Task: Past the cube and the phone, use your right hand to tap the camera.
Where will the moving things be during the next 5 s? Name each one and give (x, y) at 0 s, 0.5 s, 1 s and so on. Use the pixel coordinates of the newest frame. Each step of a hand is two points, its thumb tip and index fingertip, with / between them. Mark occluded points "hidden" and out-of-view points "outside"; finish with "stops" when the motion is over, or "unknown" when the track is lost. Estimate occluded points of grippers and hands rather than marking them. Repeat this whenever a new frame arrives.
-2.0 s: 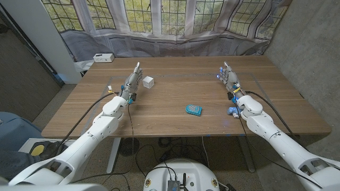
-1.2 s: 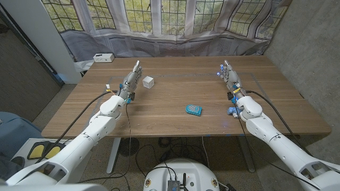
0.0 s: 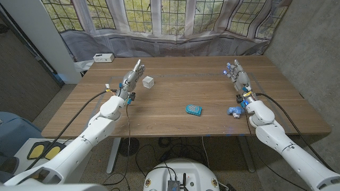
left robot hand: (140, 60)/(143, 65) (139, 59)/(142, 64) (139, 57)/(142, 62) (139, 57)/(142, 61) (139, 57)/(142, 62) (138, 57)/(142, 62) (140, 57)/(144, 63) (142, 57)/(146, 62) (144, 56)/(147, 62) (146, 56)/(149, 61) (147, 55)/(150, 61)
right robot hand: (235, 60)/(228, 64) (239, 60)/(231, 63) (243, 62)/(235, 65) (246, 65)/(237, 67) (250, 69)/(241, 70) (254, 73)/(244, 73) (258, 76)/(248, 76) (261, 79)/(250, 79) (264, 84)/(252, 83) (265, 88)/(254, 87) (264, 92)/(254, 90)

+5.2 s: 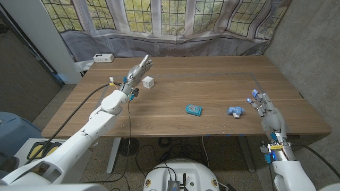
right robot hand: (264, 93)/(254, 91) (260, 96)/(253, 92) (255, 99)/(253, 93) (251, 102)/(253, 94) (246, 104)/(252, 95) (242, 106)/(250, 95) (237, 107)/(248, 95) (233, 109)/(246, 95) (228, 110)/(241, 95) (225, 111)/(236, 95) (224, 111)/(234, 96)

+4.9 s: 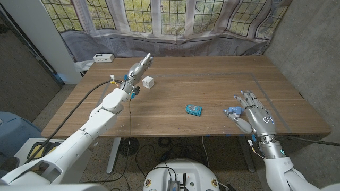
right robot hand: (224, 111)/(234, 95) (224, 111)/(233, 98) (224, 110)/(232, 100) (225, 111)/(232, 102) (225, 113)/(232, 105) (226, 114)/(231, 107) (226, 116)/(231, 110) stops

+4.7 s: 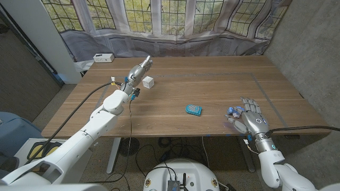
right robot hand: (226, 116)/(232, 110) (226, 116)/(231, 110) (225, 116)/(231, 110) (226, 115)/(232, 110) (226, 115)/(232, 111) (226, 115)/(232, 111) (226, 113)/(233, 110) (227, 112)/(233, 107) (227, 112)/(235, 99) (226, 110)/(237, 93) (225, 106)/(236, 90)

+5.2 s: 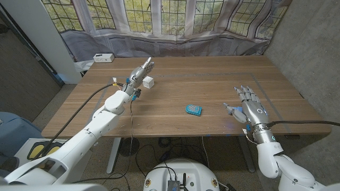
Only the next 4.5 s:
right robot hand: (224, 103)/(235, 88) (222, 95)/(235, 80) (219, 88)/(234, 74) (218, 81)/(231, 69) (217, 74)/(227, 64) (216, 67)/(224, 60) (215, 61)/(220, 56) (216, 56)/(216, 55) (215, 54)/(212, 55) (215, 55)/(209, 57)

